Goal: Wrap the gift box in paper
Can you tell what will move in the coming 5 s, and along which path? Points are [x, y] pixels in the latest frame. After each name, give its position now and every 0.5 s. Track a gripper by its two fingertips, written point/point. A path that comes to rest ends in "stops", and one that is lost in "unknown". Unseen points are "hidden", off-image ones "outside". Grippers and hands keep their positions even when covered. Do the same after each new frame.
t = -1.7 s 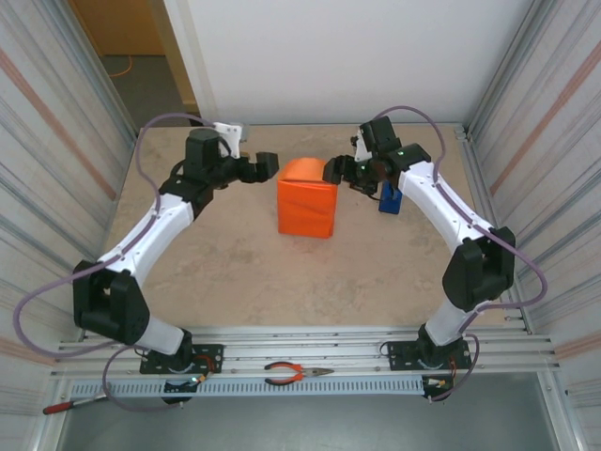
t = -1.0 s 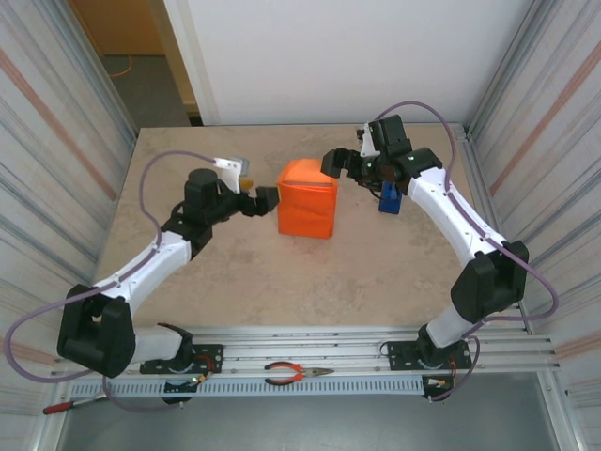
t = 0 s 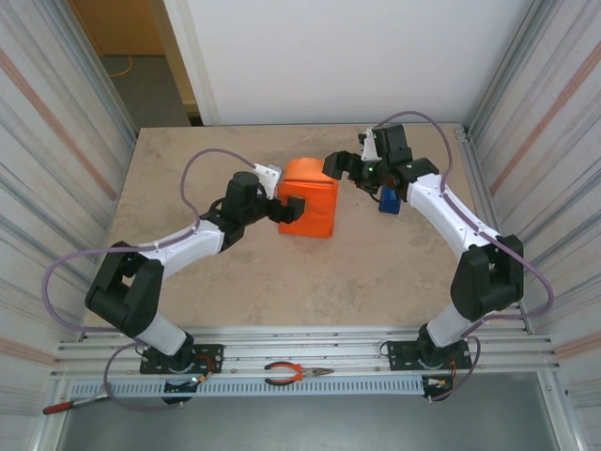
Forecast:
robot's left gripper: [276, 188]/[302, 200] [277, 182]/[304, 194] [278, 180]/[305, 193] [279, 173]/[306, 185] [275, 174]/[303, 185] [275, 174]/[303, 185] [248, 149]/[277, 156] [276, 174]/[297, 185] [280, 173]/[296, 181] [288, 173]/[291, 175] [285, 178]/[287, 179]
robot's right gripper: [326, 169]/[350, 178] [323, 169]/[345, 180] [322, 169]/[343, 180] [321, 169]/[343, 180] [324, 173]/[349, 184] [320, 185]/[349, 190] [322, 186]/[347, 190] [322, 186]/[346, 190] [321, 187]/[345, 190] [321, 187]/[344, 190] [319, 188]/[333, 190]

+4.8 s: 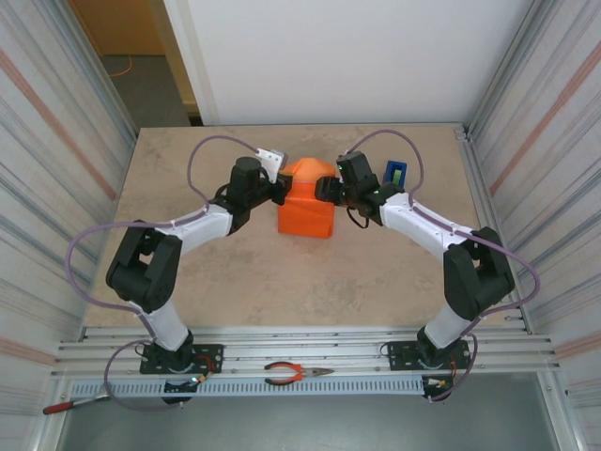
robot's left gripper: [288, 175]/[290, 176] [282, 181]/[283, 181] [283, 181]/[283, 181] [280, 180]/[289, 181] [264, 162]/[291, 167] [244, 153]/[272, 153] [252, 169]/[270, 168] [270, 187]/[293, 190] [270, 183]/[291, 186] stops
robot's right gripper: [321, 188]/[340, 191] [321, 187]/[328, 188] [322, 188]/[328, 188] [324, 189]/[328, 190] [324, 189]/[328, 190] [325, 190]/[328, 191] [325, 190]/[328, 190] [326, 190]/[328, 191] [322, 191]/[335, 194] [328, 191]/[360, 198] [312, 191]/[340, 195]

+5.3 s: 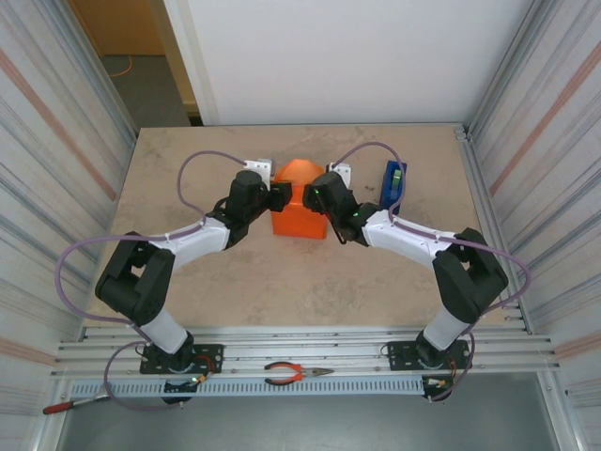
robot's left gripper: [273, 182]/[287, 184] [275, 182]/[283, 182] [275, 180]/[278, 180] [277, 181]/[278, 181] [277, 179]/[277, 179] [278, 182]/[278, 182] [271, 188]/[277, 188] [246, 166]/[264, 165] [260, 186]/[278, 188] [265, 189]/[272, 190] [265, 183]/[275, 185]
robot's right gripper: [313, 189]/[335, 192] [317, 187]/[327, 188] [318, 186]/[326, 187] [322, 187]/[328, 187] [325, 183]/[329, 183] [328, 189]/[330, 190] [325, 191]/[326, 191] stops

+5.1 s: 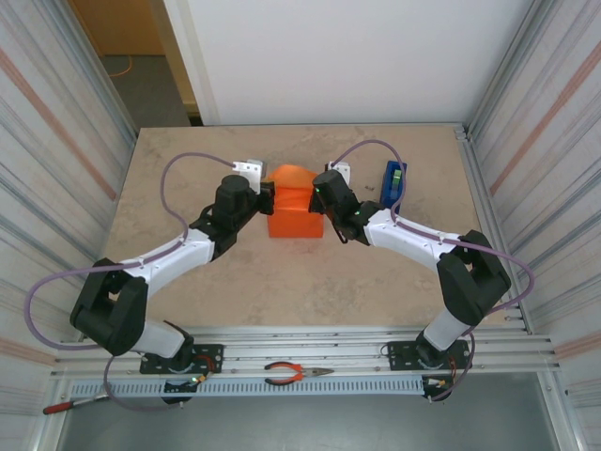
robot's left gripper: [271, 181]/[272, 181] [267, 172]/[279, 174] [241, 174]/[260, 174] [260, 190]/[279, 192] [261, 188]/[278, 189] [262, 188]/[279, 190] [261, 188]/[278, 189] [263, 189]/[280, 190] [263, 189]/[280, 190] [264, 189]/[280, 190] [256, 176]/[277, 179]
robot's right gripper: [322, 191]/[322, 191] [321, 191]/[322, 191] [321, 191]/[322, 191] [321, 191]/[321, 191] [316, 191]/[321, 191] [311, 180]/[338, 183] [324, 188]/[325, 188] [323, 182]/[330, 183] [311, 177]/[338, 181] [313, 194]/[339, 197] [313, 193]/[338, 198]

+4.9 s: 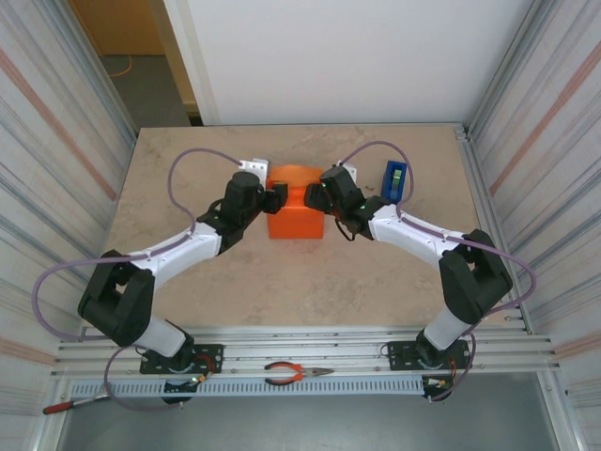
robot's left gripper: [261, 181]/[281, 185] [242, 171]/[262, 173] [264, 188]/[275, 190] [272, 189]/[273, 189] [272, 185]/[273, 185] [269, 173]/[278, 175] [269, 167]/[275, 169] [252, 174]/[272, 175] [261, 189]/[281, 191] [249, 180]/[269, 182] [262, 183]/[282, 186]

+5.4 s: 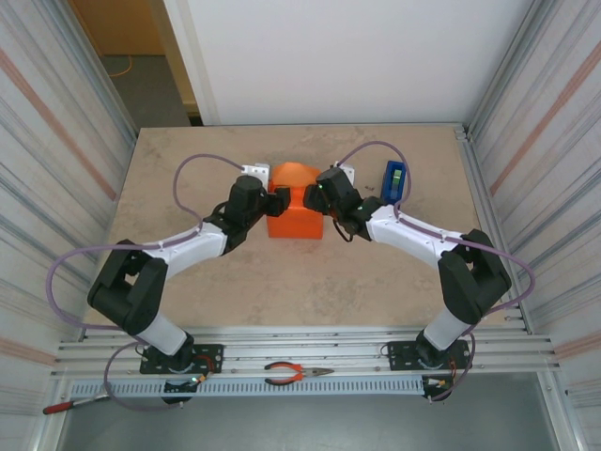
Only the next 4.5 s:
robot's left gripper: [265, 187]/[285, 189] [263, 186]/[284, 189] [263, 186]/[283, 189] [263, 186]/[283, 189] [263, 186]/[283, 189] [263, 186]/[283, 188] [260, 186]/[280, 188] [235, 155]/[238, 154] [267, 176]/[269, 176] [273, 179]/[276, 179]
robot's right gripper: [312, 194]/[336, 198] [339, 172]/[361, 181] [341, 188]/[341, 188] [321, 184]/[321, 184] [315, 186]/[315, 187] [312, 190]/[312, 190] [305, 198]/[306, 198] stops

